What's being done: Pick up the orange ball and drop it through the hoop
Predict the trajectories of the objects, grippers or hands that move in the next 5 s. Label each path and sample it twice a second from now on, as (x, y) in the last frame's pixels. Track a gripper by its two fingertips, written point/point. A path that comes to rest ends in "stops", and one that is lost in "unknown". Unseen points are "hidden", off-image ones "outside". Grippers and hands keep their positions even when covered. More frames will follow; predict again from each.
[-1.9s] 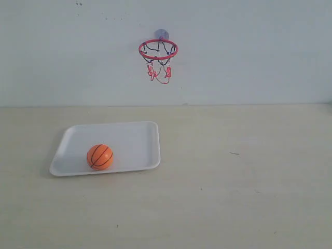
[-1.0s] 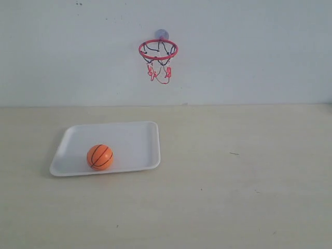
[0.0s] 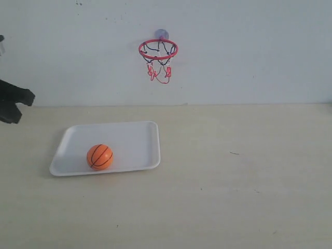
orange toy basketball: (100, 157) (100, 157) (100, 157) (99, 158) (102, 139) (123, 61) (139, 16) (154, 30) (158, 58) (163, 86) (167, 102)
robot's left gripper: (8, 148)/(12, 148) (64, 146)/(94, 160) (82, 175)/(113, 188) (80, 182)/(105, 195) (85, 172)/(103, 181) (108, 77)/(126, 79) (134, 54)/(148, 50) (143, 59)/(158, 54) (144, 59)/(159, 53) (144, 60)/(161, 55) (147, 69)/(158, 66)

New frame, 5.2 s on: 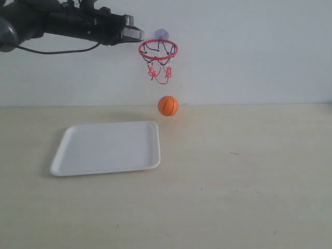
orange toy basketball: (168, 106) (168, 120) (170, 121) (168, 119) stops
robot's left gripper: (141, 67)/(142, 67) (113, 93)/(114, 92) (84, 128)/(86, 128) (50, 196)/(52, 195) (40, 206)/(42, 205) outside outside outside outside outside outside

